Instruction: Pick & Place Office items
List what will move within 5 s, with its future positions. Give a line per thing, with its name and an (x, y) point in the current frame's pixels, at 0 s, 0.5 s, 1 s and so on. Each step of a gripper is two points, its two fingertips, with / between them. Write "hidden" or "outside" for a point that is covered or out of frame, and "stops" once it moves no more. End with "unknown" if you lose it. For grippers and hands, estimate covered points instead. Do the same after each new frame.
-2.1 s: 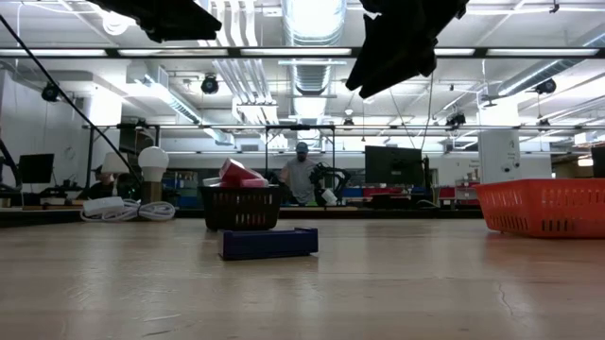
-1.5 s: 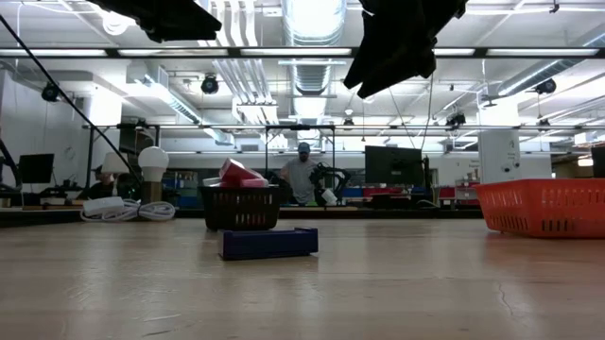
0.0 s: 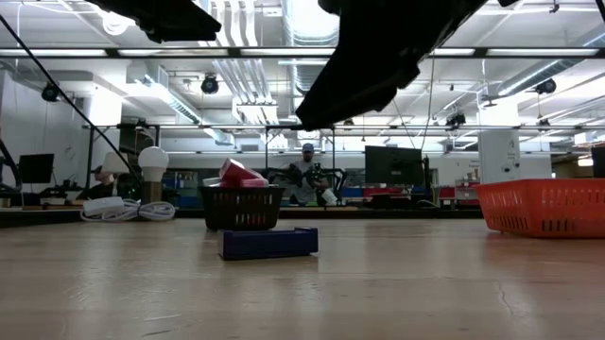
robot's right gripper: (303, 115)/(307, 126) (286, 73)/(286, 92) (287, 100)/(280, 111) (291, 115)/(284, 124) (285, 111)/(278, 121) (291, 137)/(286, 144) (288, 186)/(279, 184) (271, 235)/(260, 226) (274, 252)/(266, 243) (274, 253)/(266, 244) (275, 253)/(269, 248)

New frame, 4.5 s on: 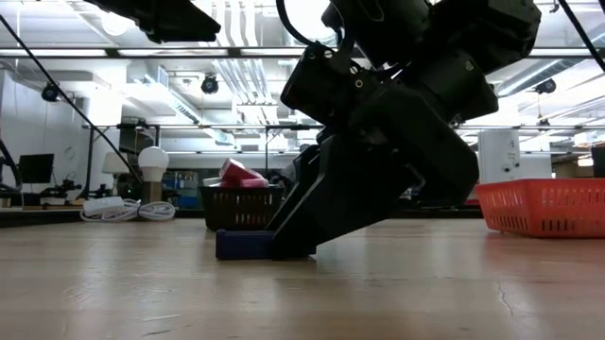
dark blue box: (266, 244) (264, 243) (263, 243) (263, 243) (264, 214) (257, 127) (263, 38) (301, 44) (381, 60) (401, 192) (386, 216)
robot's right gripper: (274, 253)/(266, 244) (275, 253)/(269, 248) (275, 253)/(269, 249) (275, 254)/(270, 249) (267, 215)/(262, 215) (261, 128)/(258, 138) (266, 32)/(262, 53) (304, 20)/(296, 41) (372, 24)/(361, 48) (406, 34)/(398, 53) (403, 60)/(397, 75)

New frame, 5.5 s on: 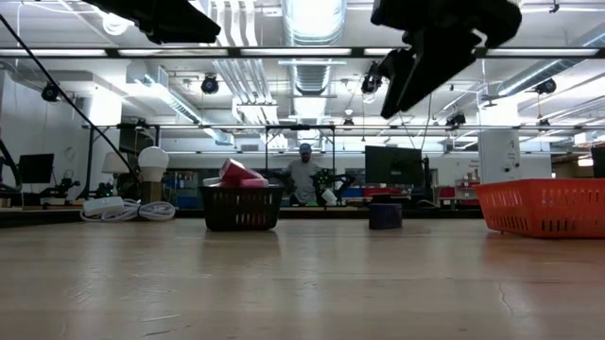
dark blue box: (386, 216) (386, 216) (386, 216) (386, 216) (386, 216) (386, 216) (384, 216) (382, 215) (371, 192) (368, 137) (375, 67)
robot's right gripper: (400, 107)/(386, 114) (405, 156)/(382, 157) (385, 173)/(367, 169) (397, 223)/(377, 217) (398, 229)/(378, 223) (394, 228)/(380, 223) (391, 226)/(382, 223) (387, 224)/(385, 224) (377, 209)/(375, 208) (361, 141)/(360, 141) (372, 71)/(370, 73)

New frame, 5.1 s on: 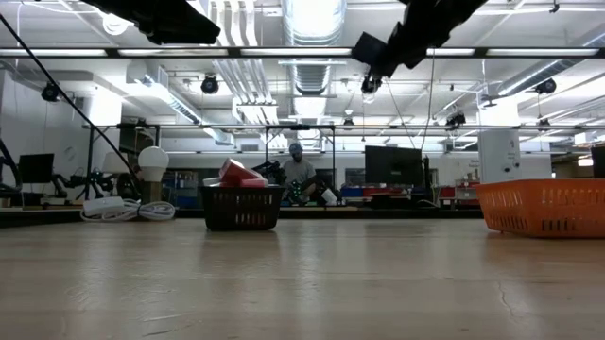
dark blue box: (376, 53) (429, 69) (479, 88) (514, 117) (536, 148) (547, 162) (553, 168) hidden hidden (551, 194) (551, 194)
robot's right gripper: (377, 64)/(375, 67) (426, 67)/(424, 72) (488, 93)/(489, 98) (516, 120)/(522, 122) (533, 149)/(540, 148) (543, 156)/(550, 155) (552, 176)/(560, 175) (549, 193)/(557, 192) (542, 194)/(556, 193) (532, 193)/(554, 193) (539, 191)/(560, 190)

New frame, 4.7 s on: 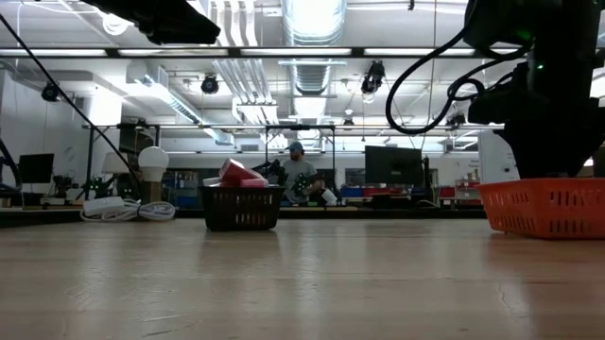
robot's right gripper: (532, 193)/(554, 193) (536, 170)/(556, 172) (454, 101)/(466, 106) outside/(361, 4) (431, 37)/(419, 52) (479, 70)/(464, 82) (478, 69)/(465, 79) (504, 69)/(491, 78) (518, 55)/(501, 64) stops

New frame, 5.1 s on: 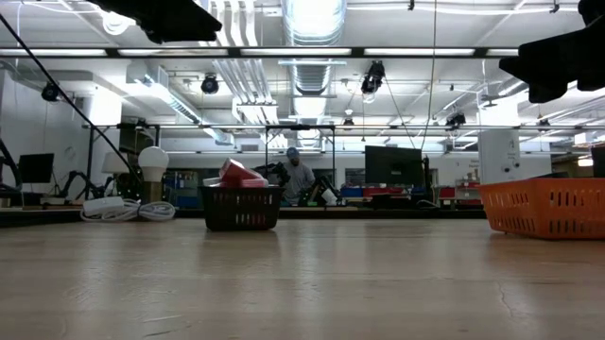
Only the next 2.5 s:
robot's left gripper: (217, 38)/(221, 30) (225, 7)/outside outside (143, 18)/outside (153, 72)/(129, 67) (154, 81)/(130, 78)

